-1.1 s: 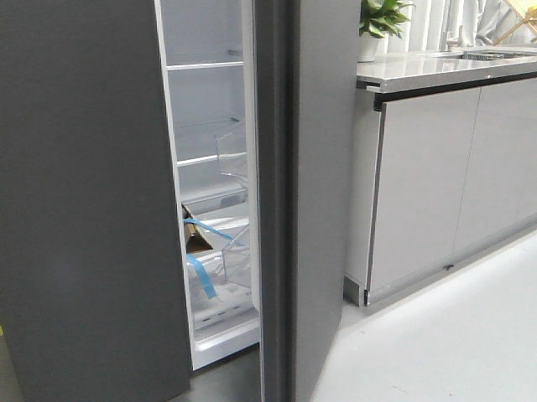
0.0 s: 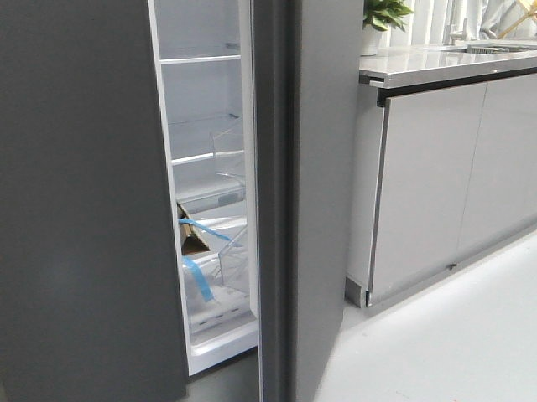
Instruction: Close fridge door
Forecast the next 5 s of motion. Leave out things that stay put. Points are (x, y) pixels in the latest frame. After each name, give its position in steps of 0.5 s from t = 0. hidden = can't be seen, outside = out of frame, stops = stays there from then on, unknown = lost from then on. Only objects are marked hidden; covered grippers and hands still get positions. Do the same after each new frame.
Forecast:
gray fridge door: (300, 193) (311, 194) (322, 196) (332, 198) (340, 199) (348, 199) (353, 199) (356, 199) (357, 199) (357, 199) (345, 198)

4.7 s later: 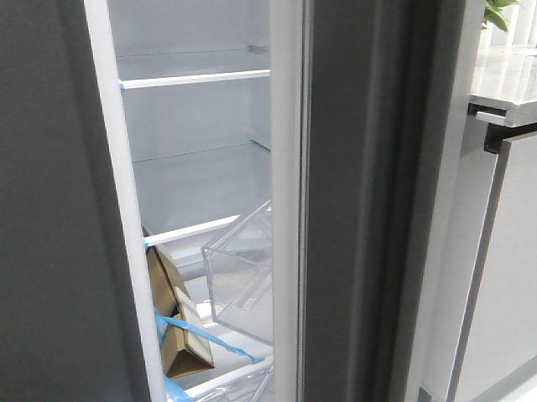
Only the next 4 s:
gray fridge door: (357, 199) (336, 197) (309, 194) (283, 193) stops

